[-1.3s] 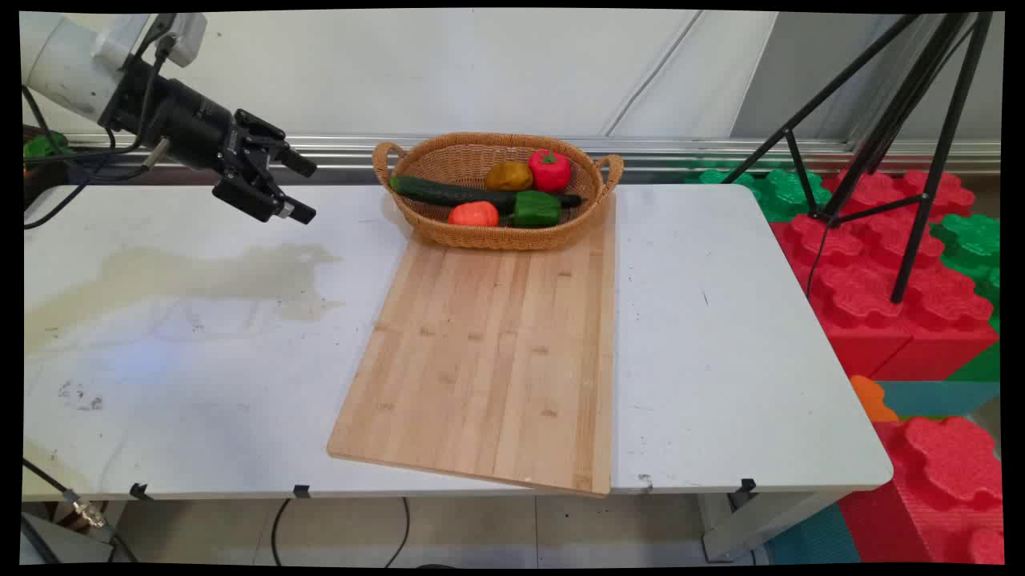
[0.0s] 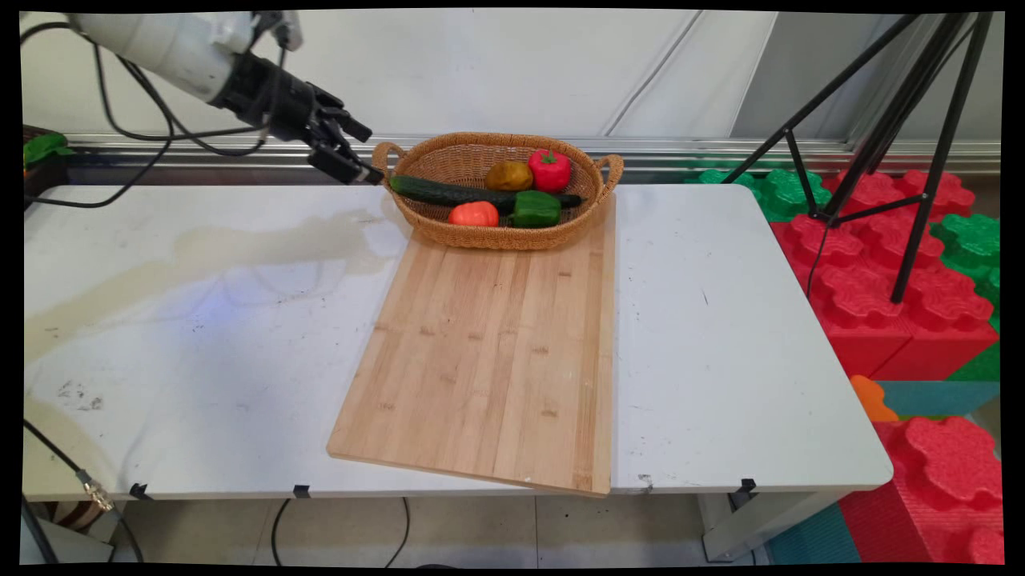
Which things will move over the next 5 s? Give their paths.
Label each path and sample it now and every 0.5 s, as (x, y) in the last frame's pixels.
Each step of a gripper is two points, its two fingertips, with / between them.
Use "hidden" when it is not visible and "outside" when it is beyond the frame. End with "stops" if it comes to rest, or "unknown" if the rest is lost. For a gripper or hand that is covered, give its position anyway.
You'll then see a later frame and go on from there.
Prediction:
long dark green cucumber: (479, 197) (479, 197) (479, 197) (479, 197) (479, 194) (481, 191) (484, 181) (484, 161) (476, 152) (470, 161) (464, 201)
black robot gripper: (381, 179)/(370, 134) (398, 189)/(395, 146) (414, 197)/(416, 154) (428, 205)/(432, 159) (436, 203)/(443, 173) (442, 198)/(449, 178) (443, 186)/(450, 167) (437, 168)/(444, 149) (421, 161)/(429, 140) (403, 170)/(413, 149) (391, 210)/(402, 188)

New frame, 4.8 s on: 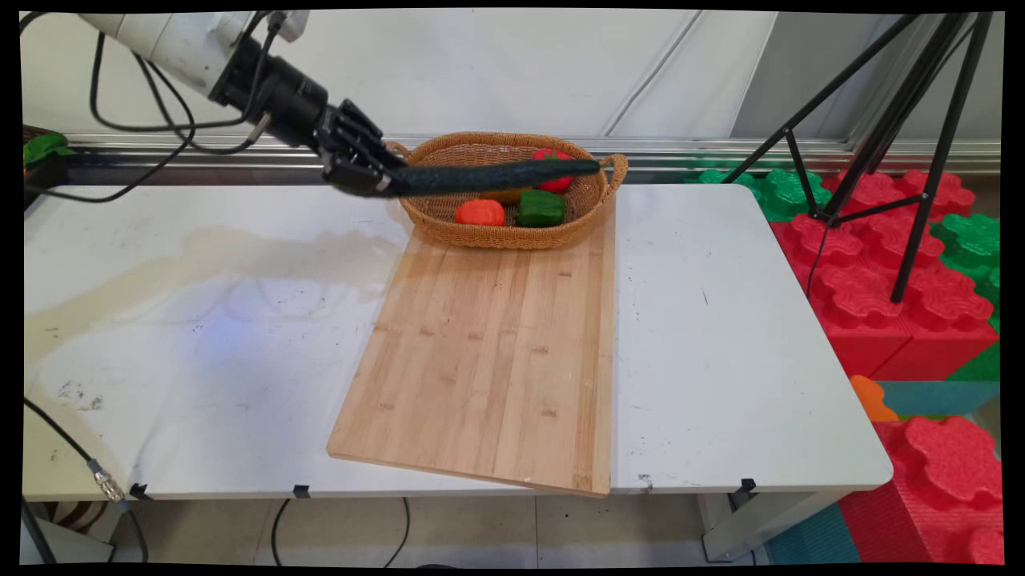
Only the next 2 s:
long dark green cucumber: (466, 179) (460, 235) (460, 285) (462, 320) (468, 333)
black robot gripper: (392, 187)/(404, 165) (389, 244)/(401, 222) (392, 295)/(403, 271) (401, 328)/(412, 304) (410, 344)/(423, 317)

